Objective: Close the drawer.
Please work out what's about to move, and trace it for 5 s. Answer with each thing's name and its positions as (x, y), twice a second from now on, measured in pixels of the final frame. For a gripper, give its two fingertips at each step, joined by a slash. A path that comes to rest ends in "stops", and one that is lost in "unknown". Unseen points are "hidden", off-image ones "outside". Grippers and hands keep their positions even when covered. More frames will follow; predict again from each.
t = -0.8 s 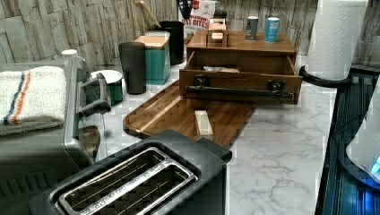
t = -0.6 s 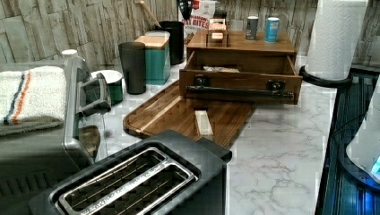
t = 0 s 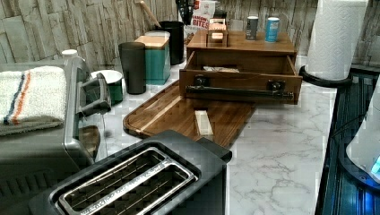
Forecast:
wooden drawer with metal handle: (240, 78) (240, 78) (240, 78) (240, 78) (240, 78) (240, 78) (240, 77) (240, 76) (240, 72) (240, 68) (240, 64)
robot gripper: (188, 25)/(186, 23) (181, 56)/(180, 51) (190, 72)/(188, 68) (200, 89)/(199, 85) (218, 99)/(217, 94) (238, 113)/(237, 109) (240, 110)/(238, 105) (241, 106)/(240, 102) (241, 98)/(240, 94) (241, 88)/(240, 84) (241, 79)/(240, 75)

